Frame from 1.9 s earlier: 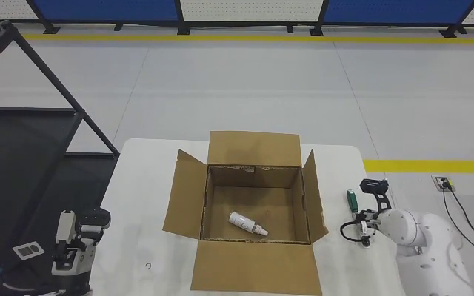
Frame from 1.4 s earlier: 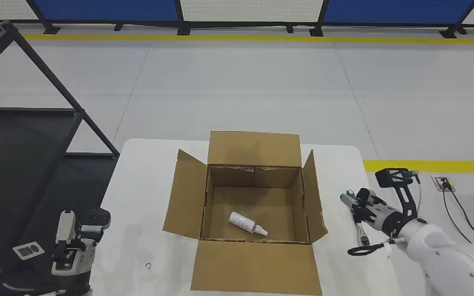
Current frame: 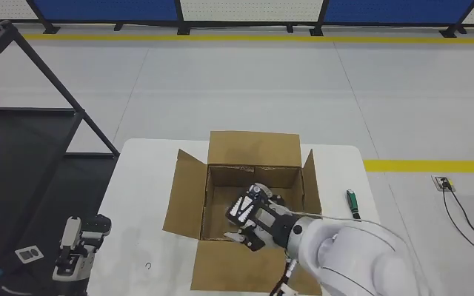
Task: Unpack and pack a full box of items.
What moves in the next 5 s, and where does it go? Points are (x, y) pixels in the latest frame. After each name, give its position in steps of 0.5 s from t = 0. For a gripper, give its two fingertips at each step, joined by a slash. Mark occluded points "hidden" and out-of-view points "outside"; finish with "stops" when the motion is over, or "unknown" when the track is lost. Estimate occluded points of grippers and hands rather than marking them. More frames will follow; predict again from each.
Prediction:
small white bottle: hidden hidden (247, 223) (248, 223) (249, 223) (252, 223) (257, 221) (253, 210) (255, 199) (296, 190) (347, 186)
robot's left gripper: (100, 215)/(72, 218) (91, 218)/(59, 223) (94, 216)/(63, 221) (87, 219)/(54, 224) (90, 218)/(60, 223) (89, 218)/(59, 224) (90, 218)/(60, 223) (93, 217)/(64, 222) (100, 215)/(73, 220) (102, 215)/(76, 219) (110, 213)/(89, 215)
robot's right gripper: (225, 237)/(260, 185) (215, 217)/(249, 182) (214, 220)/(246, 186) (225, 227)/(246, 192) (232, 230)/(251, 199) (240, 223)/(247, 212) (248, 223)/(256, 211) (242, 213)/(250, 201) (241, 205)/(250, 191) (275, 181)/(292, 170) (335, 175)/(354, 175)

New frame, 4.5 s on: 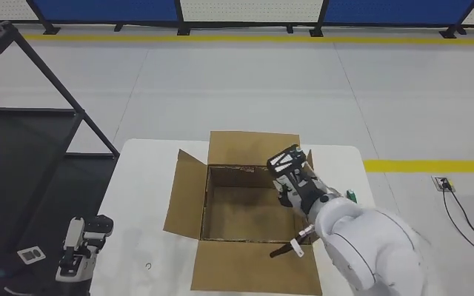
small white bottle: (296, 190) (347, 186) (353, 196) (347, 207) (338, 215) (338, 215) (331, 215) stops
robot's left gripper: (102, 215)/(76, 219) (110, 213)/(89, 215) (116, 214)/(98, 215) (118, 215)/(100, 216) (124, 214)/(109, 216) (122, 215)/(107, 216) (120, 216)/(103, 218) (111, 214)/(90, 217) (99, 213)/(76, 215) (113, 215)/(100, 213) (118, 216)/(108, 216)
robot's right gripper: (275, 181)/(292, 170) (335, 175)/(354, 175) (366, 184)/(383, 189) (335, 201)/(349, 203) (329, 212)/(342, 213) (327, 211)/(344, 212) (328, 206)/(347, 208) (325, 191)/(355, 191) (318, 191)/(351, 184) (315, 190)/(338, 181) (321, 188)/(331, 188)

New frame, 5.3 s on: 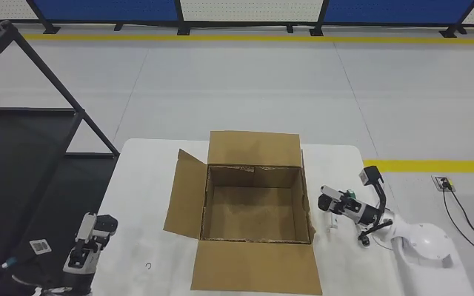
cardboard box: (253, 209) (249, 208) (239, 208) (233, 209) stops
small white bottle: (331, 215) (331, 215) (331, 215) (331, 215) (331, 215) (331, 215) (331, 215) (330, 216) (319, 195) (268, 191) (232, 203)
robot's left gripper: (107, 215)/(90, 214) (103, 214)/(84, 211) (98, 214)/(78, 212) (100, 214)/(81, 212) (102, 214)/(83, 211) (107, 212)/(89, 210) (107, 212)/(90, 209) (105, 212)/(88, 210) (106, 213)/(87, 210) (99, 216)/(78, 214) (96, 217)/(73, 216)
robot's right gripper: (324, 187)/(320, 197) (313, 193)/(304, 202) (300, 193)/(294, 202) (298, 193)/(294, 200) (318, 192)/(341, 195) (317, 211)/(356, 211) (322, 214)/(343, 213) (322, 219)/(340, 218) (322, 182)/(332, 182) (247, 204)/(259, 192) (225, 201)/(234, 192)

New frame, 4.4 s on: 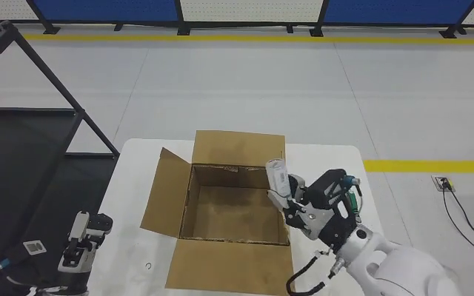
cardboard box: (233, 209) (233, 209) (238, 211) (241, 214) stops
small white bottle: (281, 186) (232, 203) hidden hidden hidden (236, 215) stops
robot's left gripper: (102, 214)/(82, 212) (96, 218)/(72, 216) (97, 218)/(75, 216) (97, 219)/(75, 217) (95, 222)/(72, 220) (100, 221)/(78, 221) (101, 221)/(79, 221) (106, 221)/(86, 221) (107, 221)/(88, 221) (112, 219)/(96, 218) (111, 219)/(94, 218)
robot's right gripper: (270, 188)/(282, 179) (224, 206)/(233, 196) (225, 201)/(235, 192) (215, 212)/(222, 202) (225, 213)/(230, 203) (228, 218)/(238, 202) (225, 222)/(247, 191) (255, 206)/(298, 180) (300, 198)/(344, 189) (320, 206)/(320, 205) (312, 207)/(313, 207)

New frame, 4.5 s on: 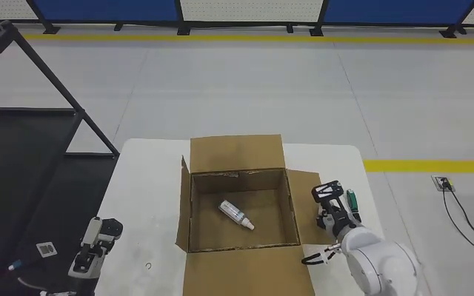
green-handled ratchet wrench: (357, 218) (357, 218) (357, 218) (357, 218) (357, 218) (357, 218) (357, 216) (353, 181) (282, 190) (254, 199) (254, 206)
robot's left gripper: (112, 219)/(96, 218) (111, 219)/(94, 218) (113, 218)/(96, 216) (116, 216)/(101, 214) (117, 215)/(103, 213) (116, 216)/(102, 213) (116, 215)/(102, 213) (119, 214)/(104, 213) (109, 216)/(90, 215) (100, 218)/(79, 216) (104, 217)/(84, 215)
robot's right gripper: (320, 206)/(320, 205) (312, 207)/(313, 207) (345, 204)/(355, 202) (353, 214)/(368, 213) (350, 215)/(364, 212) (350, 218)/(363, 216) (355, 215)/(357, 215) (350, 180)/(352, 180) (281, 176)/(284, 174) (243, 198)/(245, 196) (251, 207)/(253, 205)

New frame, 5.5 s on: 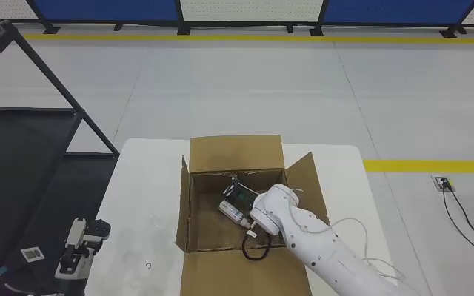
cardboard box: (242, 214) (242, 214) (242, 214) (242, 214) (242, 214) (238, 213) (230, 212) stops
small white bottle: (235, 215) (235, 215) (235, 215) (235, 215) (235, 215) (232, 214) (226, 213) stops
robot's left gripper: (100, 220)/(78, 219) (101, 221)/(80, 220) (107, 217)/(88, 216) (104, 217)/(85, 216) (110, 215)/(94, 212) (110, 215)/(95, 213) (111, 216)/(95, 213) (115, 217)/(100, 215) (137, 215)/(133, 212) (179, 220)/(189, 221) (191, 226)/(204, 227)
robot's right gripper: (253, 208)/(255, 207) (246, 208)/(256, 197) (266, 189)/(274, 183) (343, 188)/(344, 188) (311, 226)/(311, 226) (291, 228)/(292, 228) (283, 221)/(283, 221) (291, 213)/(317, 193) (297, 208)/(320, 187) (311, 212)/(312, 194) (288, 197)/(286, 193)

